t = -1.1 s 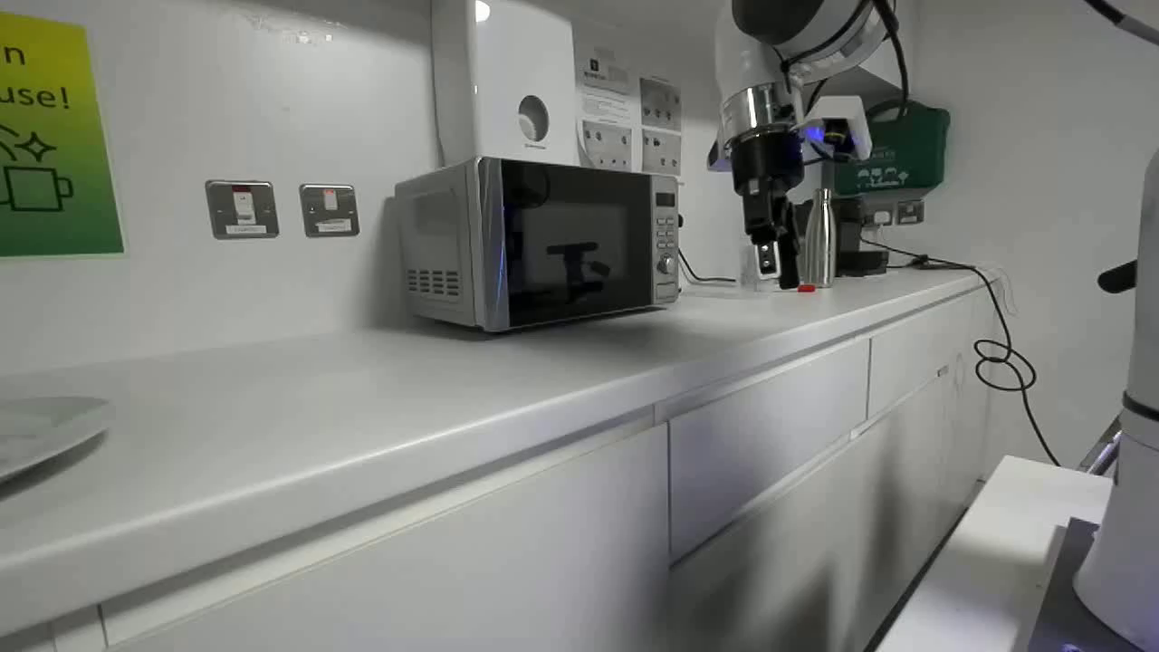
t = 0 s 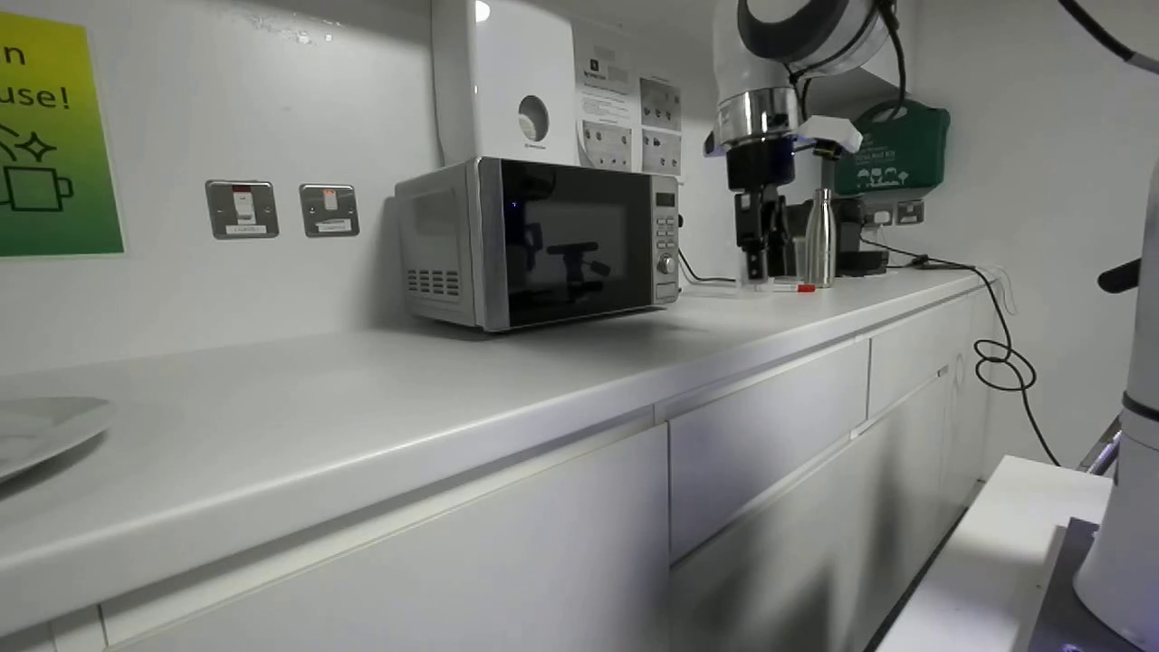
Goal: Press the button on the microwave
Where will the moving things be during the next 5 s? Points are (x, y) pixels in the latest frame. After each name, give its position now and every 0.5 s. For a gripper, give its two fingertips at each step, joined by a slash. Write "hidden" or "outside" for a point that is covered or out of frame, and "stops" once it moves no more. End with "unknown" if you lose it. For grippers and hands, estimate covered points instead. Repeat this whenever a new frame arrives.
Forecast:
gripper: (774, 276)/(757, 284) (776, 252)/(761, 279) (778, 216)/(769, 259) (759, 216)/(752, 261) (745, 231)/(734, 272) (746, 232)/(734, 273) (728, 227)/(725, 270) (716, 233)/(720, 265) (706, 254)/(706, 258) (694, 242)/(694, 242) (690, 230)/(690, 230)

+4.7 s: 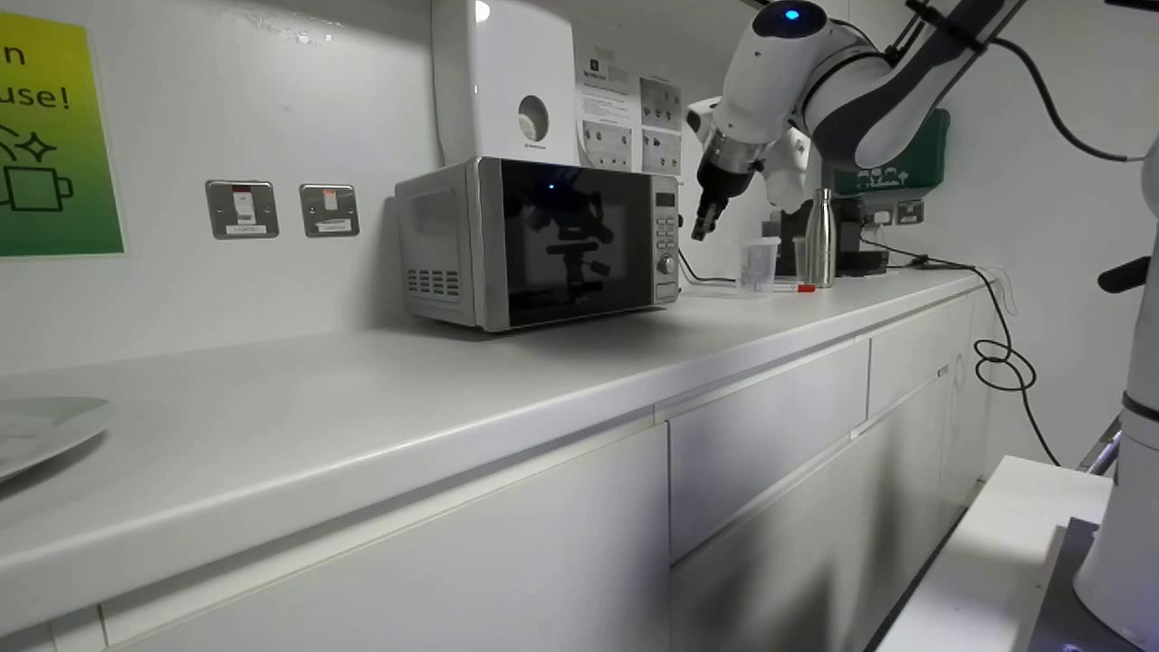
gripper: (694, 237)/(694, 237) (682, 222)/(682, 222) (672, 216)/(672, 216) (665, 214)/(665, 215) (666, 217)/(666, 217) (666, 221)/(666, 222) (665, 222)/(665, 222) (665, 222)/(665, 222) (664, 225)/(664, 225) (691, 244)/(691, 244) (702, 265)/(702, 265)

